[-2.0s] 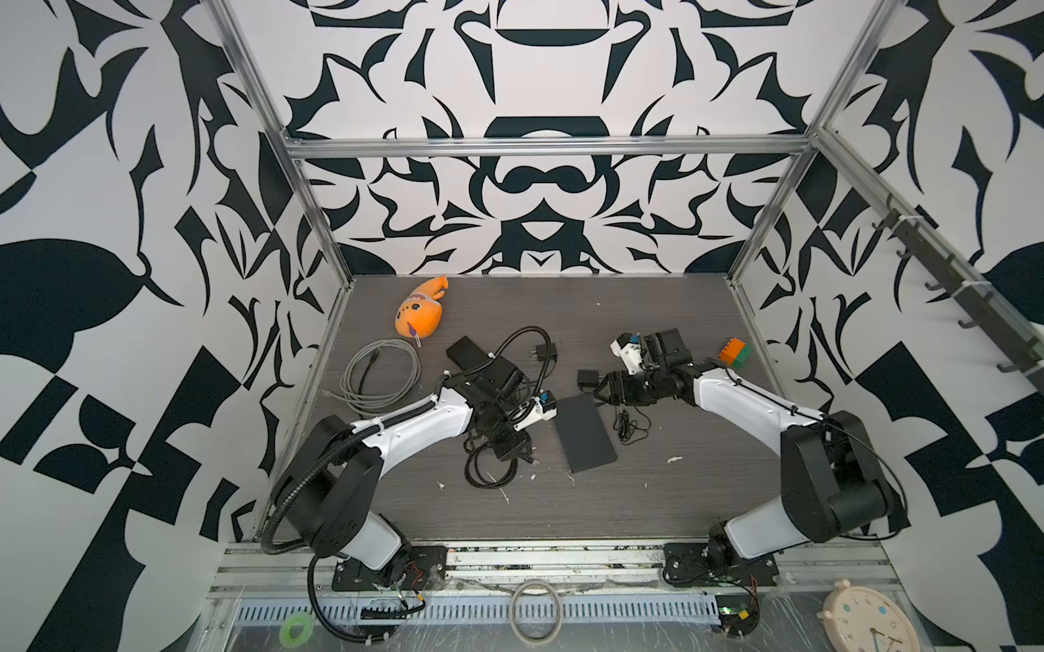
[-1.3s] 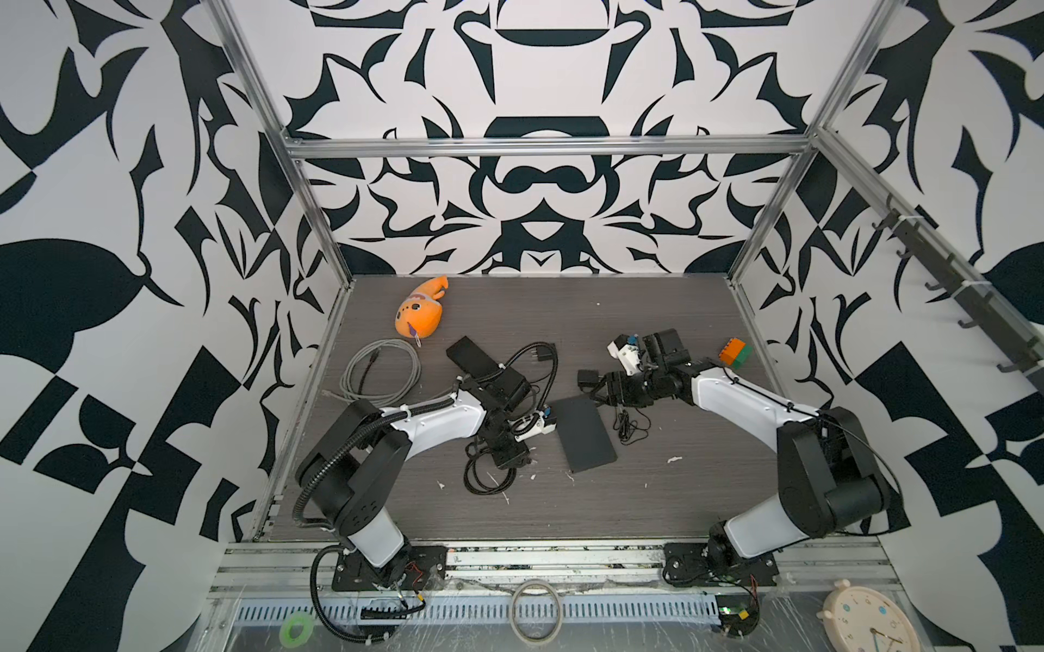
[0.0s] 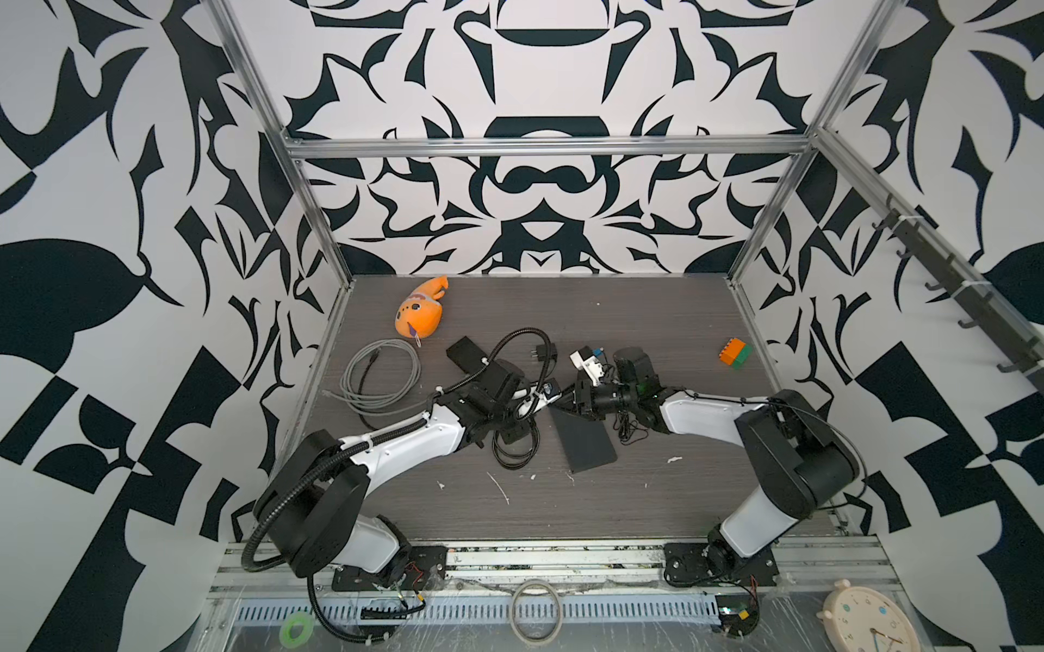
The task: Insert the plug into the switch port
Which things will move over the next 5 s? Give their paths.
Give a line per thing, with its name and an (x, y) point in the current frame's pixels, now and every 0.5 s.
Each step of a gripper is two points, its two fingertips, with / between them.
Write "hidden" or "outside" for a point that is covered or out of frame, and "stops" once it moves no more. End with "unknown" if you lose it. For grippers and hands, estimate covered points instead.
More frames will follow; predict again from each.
coiled black network cable: (516, 443) (517, 440) (519, 437) (522, 436) (534, 422) (528, 424) (525, 424) (518, 415) (510, 406) stops
robot's right gripper: (549, 404)/(555, 408) (540, 400)/(543, 402) (540, 404)/(540, 405) (544, 409)/(544, 409) (553, 404)/(553, 403) (547, 403)/(547, 402) (549, 402)/(549, 399) (548, 384)/(554, 380) (537, 389)/(539, 390) (535, 381)/(541, 384) (534, 379)/(538, 382)

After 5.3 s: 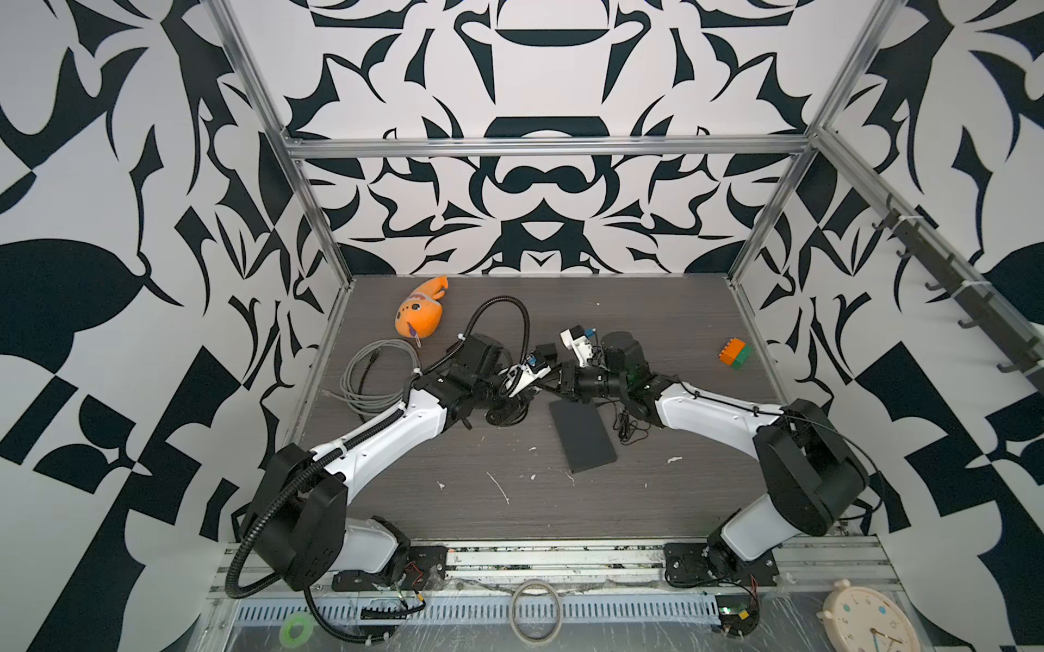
coiled black network cable: (509, 406) (510, 407) (517, 412) (516, 411) (512, 422) (514, 447) (520, 462) (519, 469) (520, 471) (530, 470) (542, 469)
robot's left gripper: (530, 394)/(531, 397) (528, 391)/(533, 400) (527, 394)/(533, 404) (534, 391)/(536, 395) (533, 395)/(535, 398) (545, 438)/(546, 441) (549, 466)/(551, 469) (556, 465)/(558, 468) (563, 464)/(565, 466) (573, 456)/(575, 458) (576, 453)/(578, 455)
robot's right gripper: (534, 381)/(537, 384) (536, 385)/(536, 386) (542, 385)/(542, 385) (542, 382)/(542, 383) (557, 375)/(560, 380) (598, 380)/(609, 388) (607, 395)/(623, 402) (603, 414)/(623, 421) (593, 428)/(615, 431) (592, 421)/(611, 421) (594, 415)/(612, 415)

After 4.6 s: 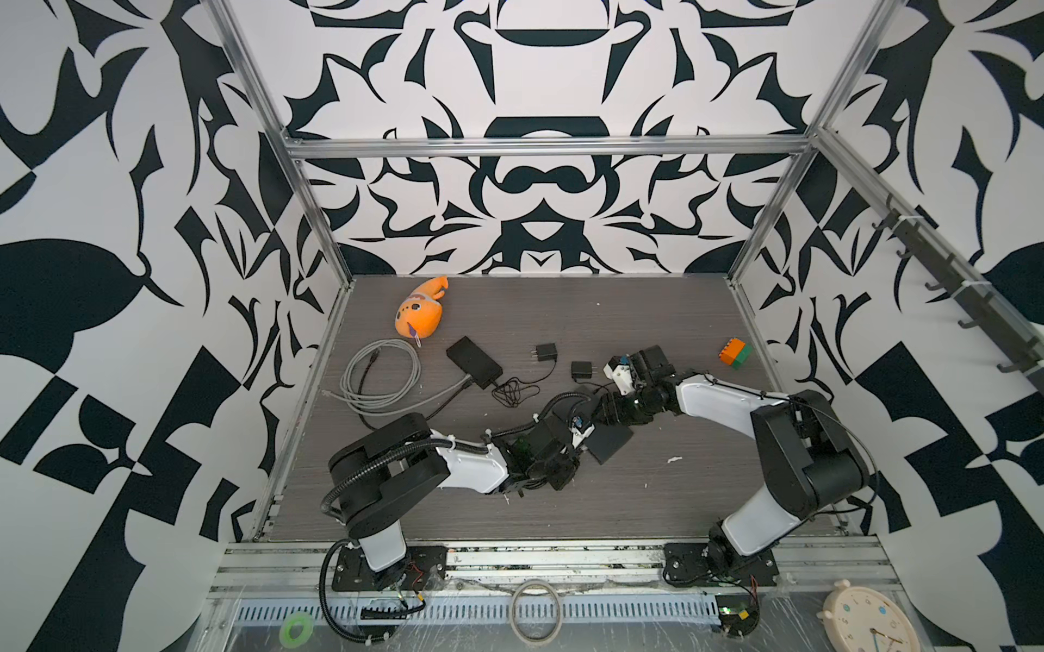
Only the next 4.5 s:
coiled black network cable: (532, 469) (545, 469) (545, 468) (545, 465) (542, 465) (512, 450) (514, 432) stops
robot's left gripper: (573, 455)/(575, 457) (576, 453)/(578, 455) (575, 451)/(578, 452) (571, 445)/(573, 447) (568, 439)/(576, 447) (536, 443)/(551, 460) (442, 375)/(482, 378) (370, 393)/(412, 385) (380, 379)/(419, 373) (378, 374)/(417, 367)
robot's right gripper: (592, 420)/(610, 419) (594, 415)/(611, 414) (592, 414)/(609, 412) (585, 413)/(601, 410) (586, 422)/(606, 418) (601, 420)/(626, 423) (637, 382)/(673, 384) (670, 387)/(709, 391) (664, 377)/(700, 380) (662, 374)/(702, 377)

